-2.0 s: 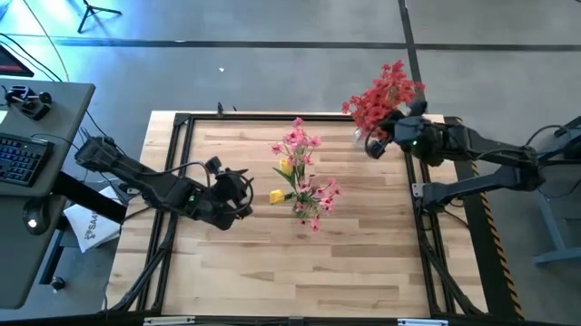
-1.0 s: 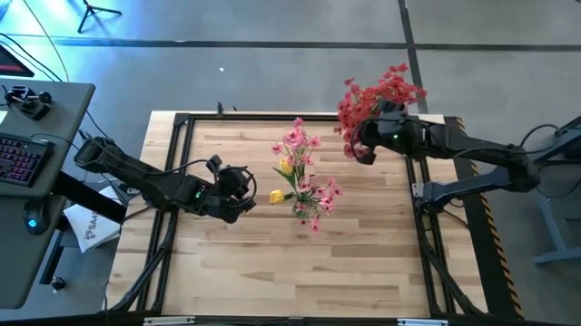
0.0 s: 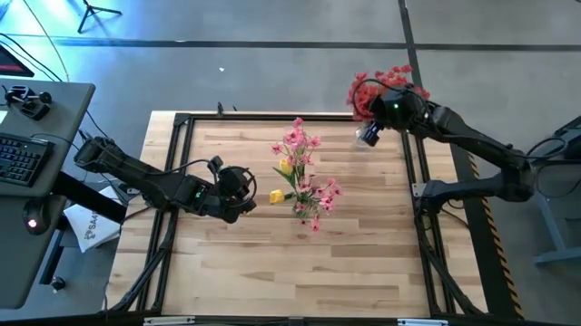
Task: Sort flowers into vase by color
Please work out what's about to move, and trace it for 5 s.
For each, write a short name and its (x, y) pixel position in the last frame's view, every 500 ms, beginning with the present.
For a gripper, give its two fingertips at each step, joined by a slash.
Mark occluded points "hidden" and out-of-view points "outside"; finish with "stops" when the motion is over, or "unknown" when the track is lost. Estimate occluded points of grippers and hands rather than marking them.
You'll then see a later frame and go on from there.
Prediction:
red flower sprig: (373, 104) (374, 105) (375, 106) (377, 106) (381, 105) (384, 105) (388, 103) (390, 102) stops
robot's right gripper: (365, 113)/(365, 113) (357, 117)/(357, 117) (356, 119)/(359, 115) (362, 108)/(371, 98) (364, 105)/(364, 104) (358, 104)/(360, 102) (357, 100)/(368, 89) (367, 96)/(373, 92) (369, 98)/(370, 97) (370, 98)/(382, 87) (373, 100)/(386, 85)

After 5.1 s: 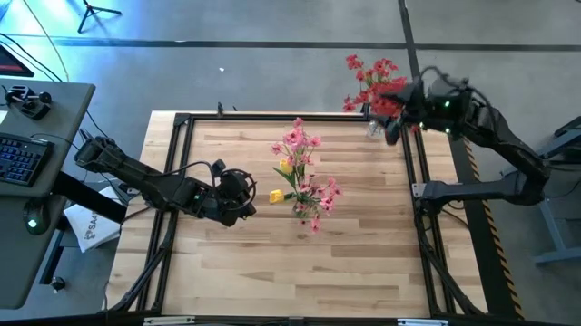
red flower sprig: (392, 102) (392, 102) (392, 102) (392, 102) (387, 100) (385, 99) (383, 99) (381, 98) (378, 98) (377, 101) (378, 106)
glass vase with red flowers: (381, 106) (381, 106) (381, 106) (381, 106) (377, 104) (375, 102) (373, 102) (371, 101) (368, 101) (368, 104) (369, 109)
robot's right gripper: (369, 111)/(380, 95) (357, 175)/(364, 161) (373, 137)/(389, 135) (372, 127)/(387, 124) (367, 125)/(380, 121) (371, 127)/(376, 125) (369, 130)/(380, 125) (361, 122)/(376, 117) (362, 121)/(372, 117) (364, 121)/(371, 118) (368, 129)/(375, 126)

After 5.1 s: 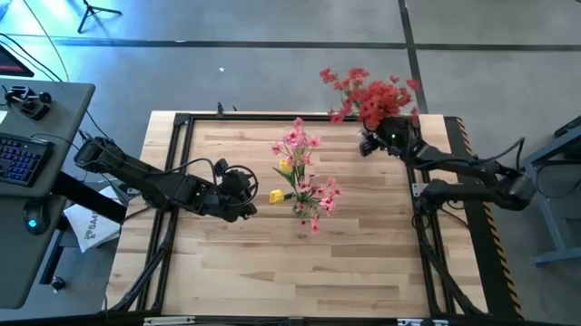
red flower sprig: (379, 107) (379, 126) (379, 123) (371, 124) stops
glass vase with red flowers: (369, 110) (371, 129) (369, 127) (363, 129) stops
glass vase with pink and yellow flowers: (302, 181) (302, 181) (302, 181) (302, 181) (302, 181) (302, 181) (302, 181) (305, 182) (307, 182) (307, 181) (293, 169)
robot's left gripper: (253, 175)/(257, 182) (253, 177)/(257, 184) (233, 189)/(237, 195) (226, 192)/(230, 198) (241, 198)/(244, 205) (269, 199)/(270, 209) (281, 192)/(284, 204) (303, 196)/(305, 210) (309, 194)/(310, 209) (311, 195)/(311, 207) (291, 179)/(293, 186)
robot's right gripper: (365, 132)/(372, 129) (357, 139)/(363, 135) (356, 143)/(363, 139) (351, 147)/(362, 139) (362, 151)/(372, 144) (349, 176)/(358, 167) (338, 187)/(347, 177) stops

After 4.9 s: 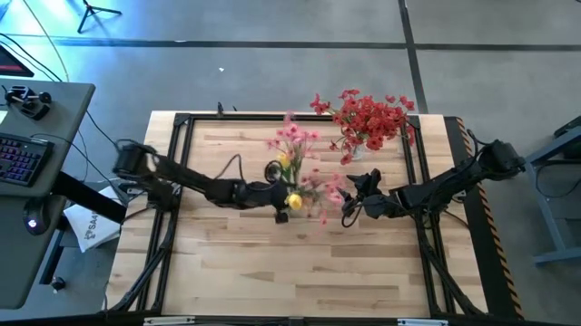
glass vase with pink and yellow flowers: (302, 176) (258, 143) (237, 130) stops
robot's left gripper: (300, 188)/(302, 196) (250, 150)/(255, 156) (240, 145)/(246, 151) (229, 152)/(237, 162) (227, 159)/(234, 169) (232, 159)/(240, 169) (235, 161)/(242, 171) (235, 161)/(242, 171) (232, 162)/(237, 173) (233, 180)/(232, 192) (228, 176)/(228, 189)
robot's right gripper: (337, 187)/(346, 177) (337, 187)/(346, 177) (337, 187)/(346, 177) (337, 187)/(346, 177) (343, 189)/(351, 179) (360, 192)/(360, 187) (371, 190)/(371, 190) (367, 197)/(366, 197) stops

